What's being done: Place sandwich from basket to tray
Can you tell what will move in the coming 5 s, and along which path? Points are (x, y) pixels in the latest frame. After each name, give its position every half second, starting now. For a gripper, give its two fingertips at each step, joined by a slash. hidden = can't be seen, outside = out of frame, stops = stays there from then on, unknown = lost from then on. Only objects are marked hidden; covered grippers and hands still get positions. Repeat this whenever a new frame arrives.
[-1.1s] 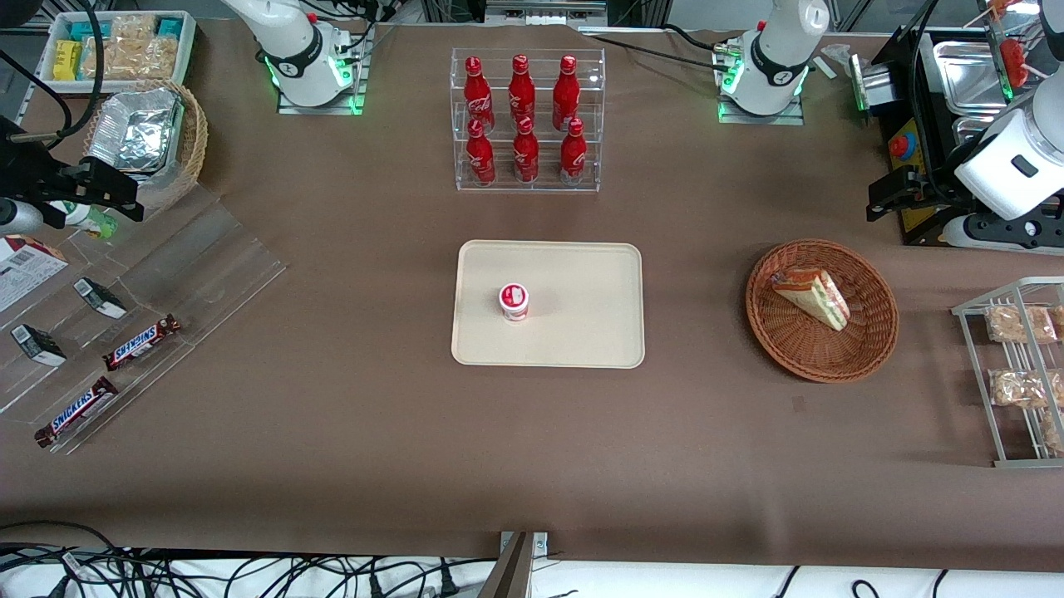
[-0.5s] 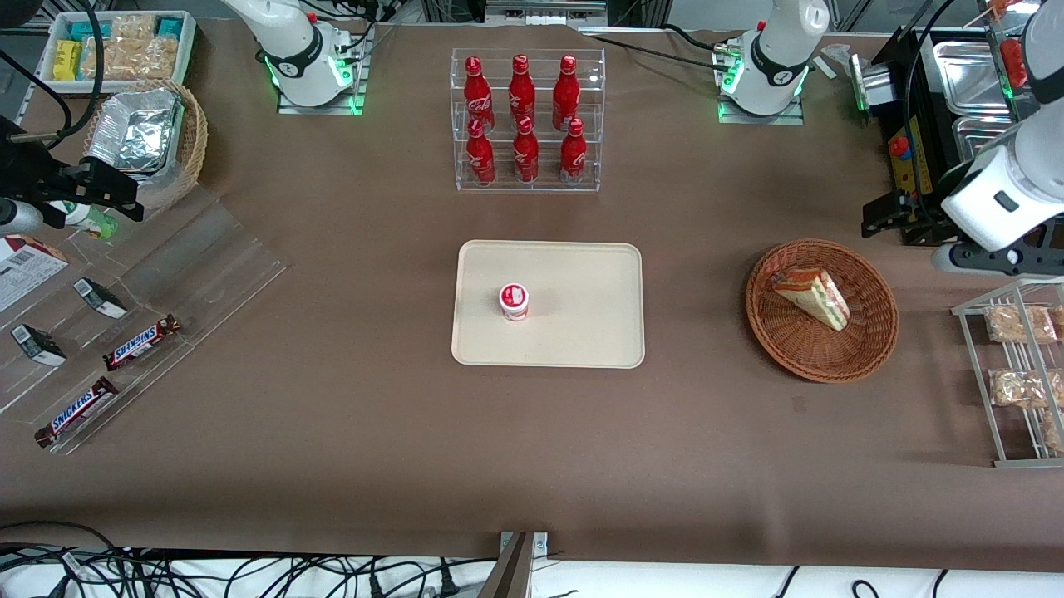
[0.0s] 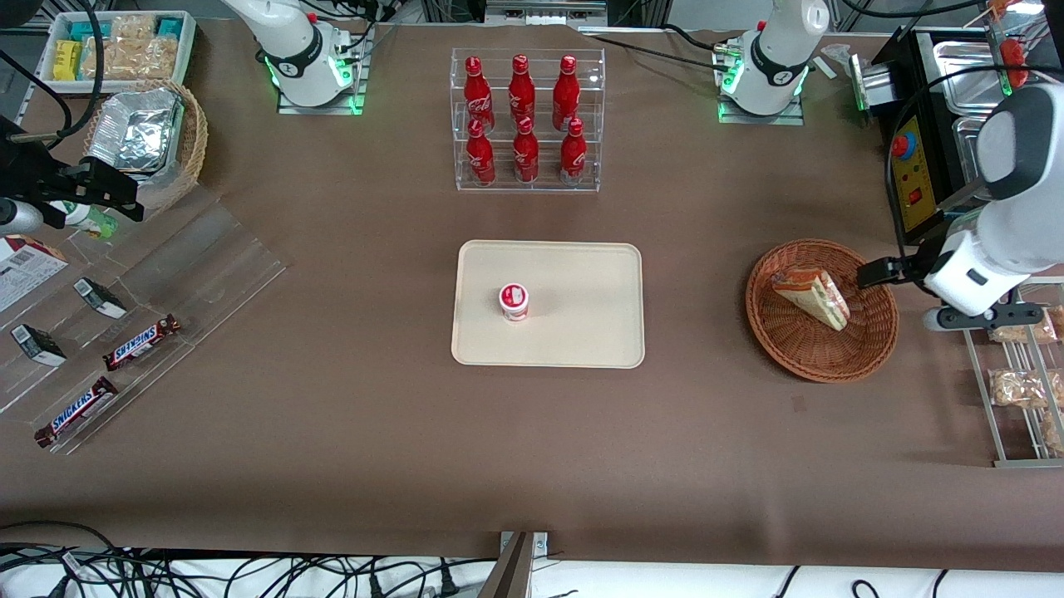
wrapped triangular sandwich: (813, 296) (813, 296) (813, 296) (813, 296) (813, 296) (815, 295) (837, 291) (860, 287) (836, 282) (776, 275) (717, 267)
gripper: (862, 283)/(918, 278) (832, 298)/(878, 279) (817, 302)/(852, 276) (809, 300)/(839, 271) (802, 299)/(830, 270) (805, 295)/(815, 285) (809, 295)/(817, 288) (846, 281)/(854, 277) (869, 263)/(878, 260) (838, 247)/(849, 247) (735, 235)/(745, 237)

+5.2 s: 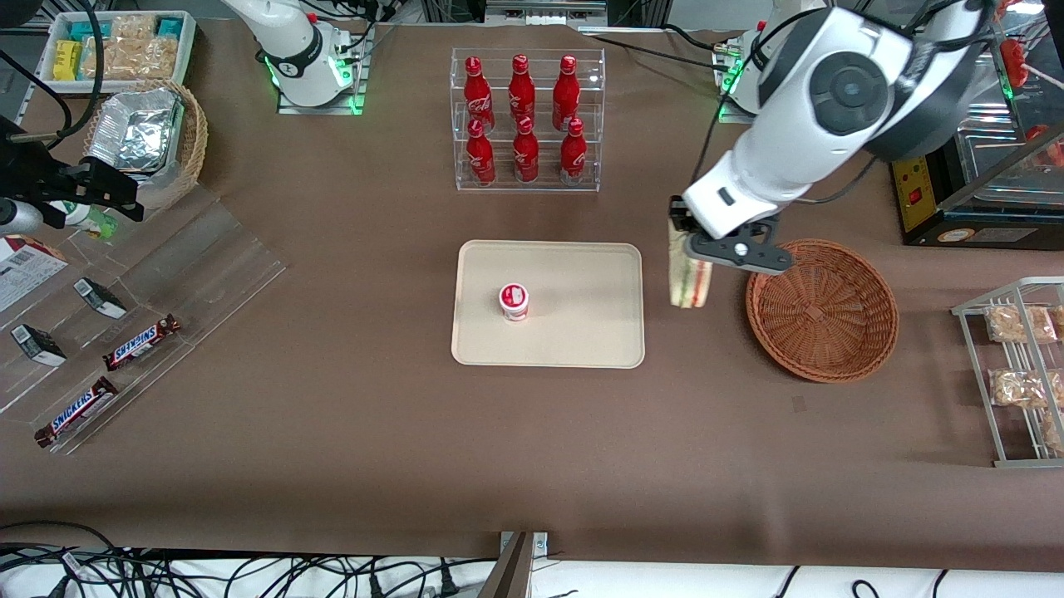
wrapped triangular sandwich: (690, 264) (635, 282) (599, 297) (592, 303) stops
gripper: (686, 238)/(696, 240) (616, 259)/(625, 260) (593, 277)/(602, 278) (590, 284)/(598, 285) (589, 287)/(597, 289) (577, 284)/(605, 287) (582, 296)/(630, 297) (654, 325)/(708, 314) (712, 327)/(767, 310) (764, 314)/(822, 300) (844, 267)/(908, 263)

